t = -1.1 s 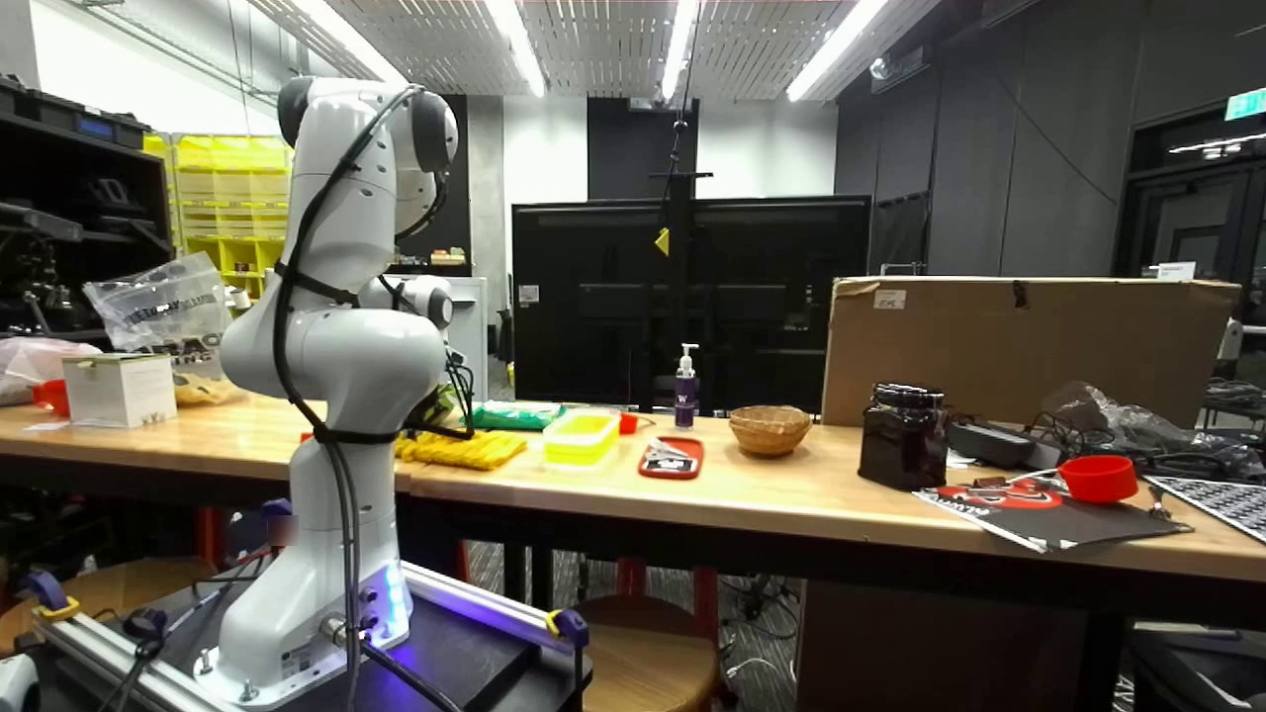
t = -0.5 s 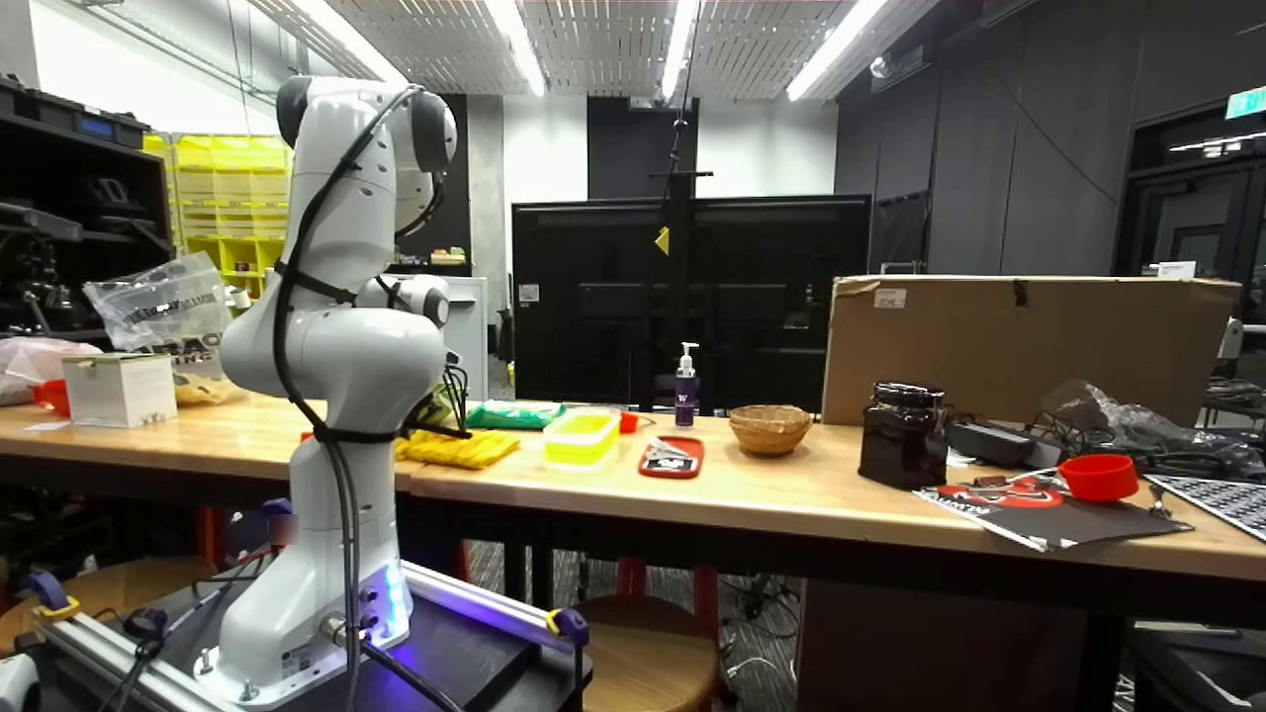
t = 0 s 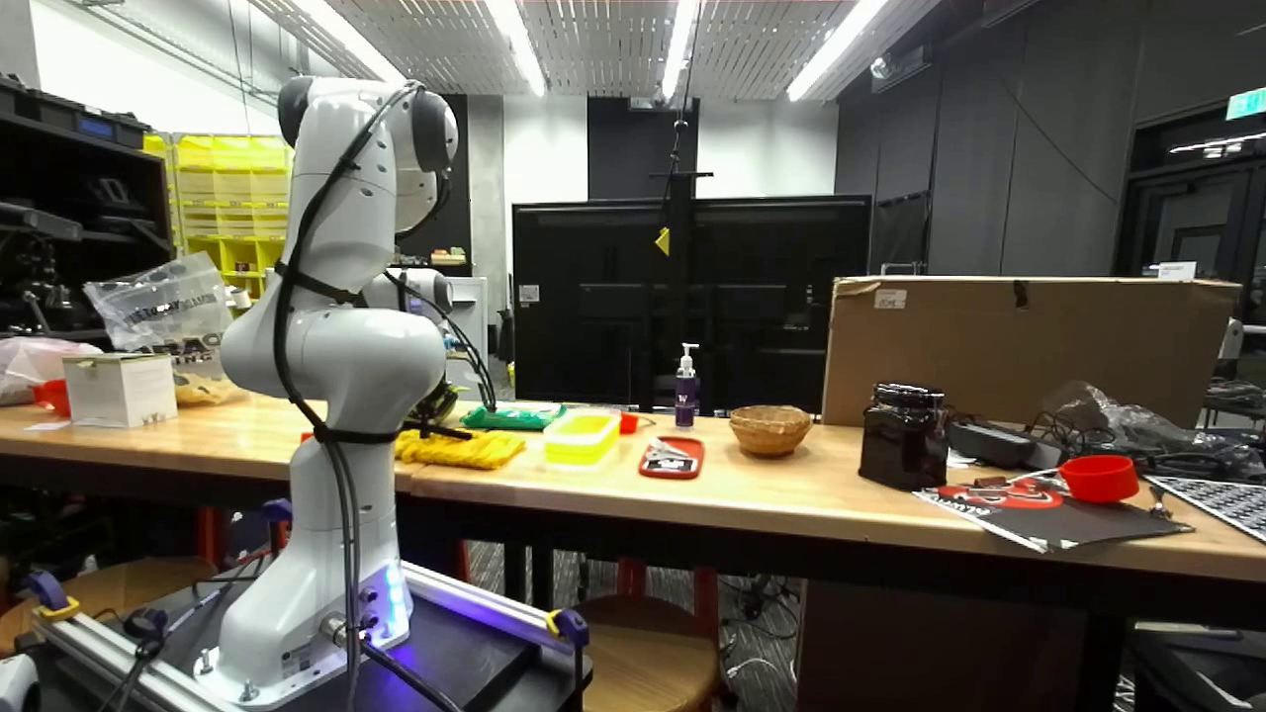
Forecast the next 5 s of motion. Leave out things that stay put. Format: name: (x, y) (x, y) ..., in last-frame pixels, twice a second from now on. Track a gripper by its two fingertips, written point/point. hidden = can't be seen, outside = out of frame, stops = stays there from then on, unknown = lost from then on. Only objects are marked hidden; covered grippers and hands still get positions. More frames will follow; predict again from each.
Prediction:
gripper: (425, 435)/(425, 435) (447, 427)/(446, 427) (478, 430)/(478, 430) (493, 444)/(493, 444) (493, 448)/(492, 448) (485, 434)/(484, 434) (447, 415)/(447, 415) (414, 425)/(413, 425) (408, 442)/(408, 442) (418, 445)/(417, 445) (418, 437)/(417, 437)

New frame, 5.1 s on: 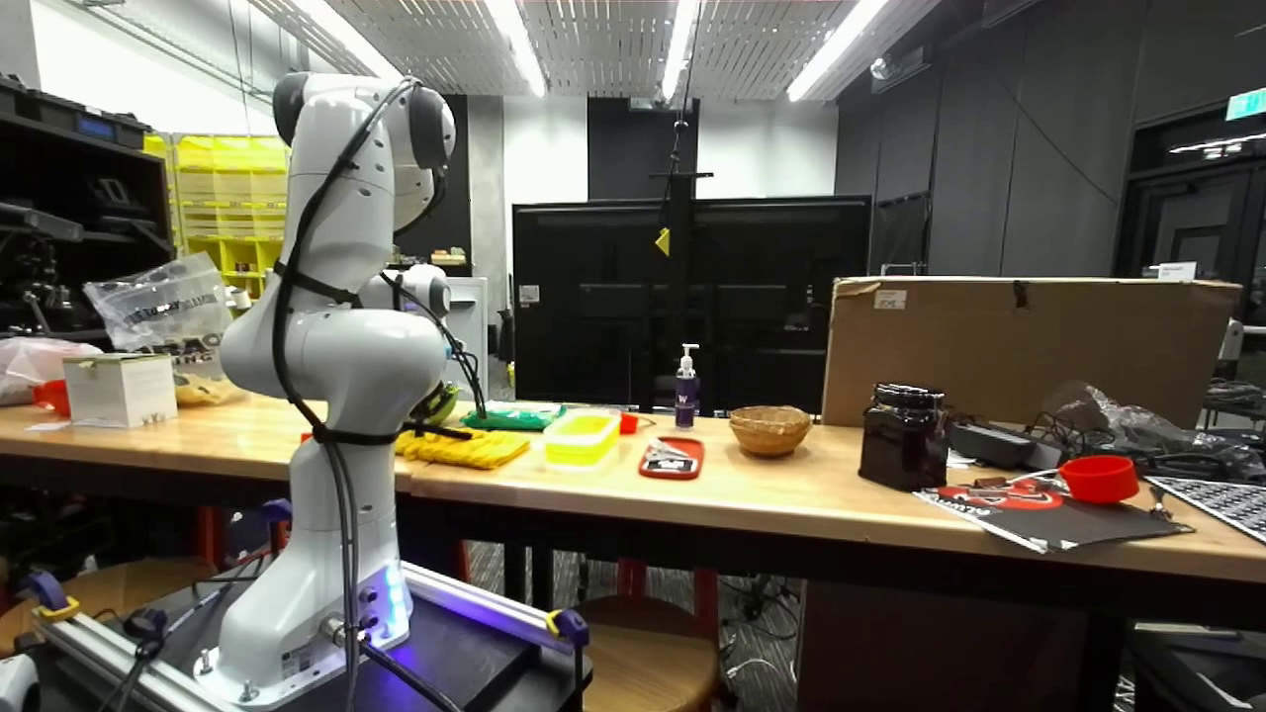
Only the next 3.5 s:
gripper: (421, 433)/(420, 433) (434, 412)/(433, 412) (439, 396)/(438, 396) (442, 385)/(433, 384) (452, 368)/(422, 366) (464, 364)/(426, 361) (502, 354)/(466, 353) (545, 341)/(511, 338)

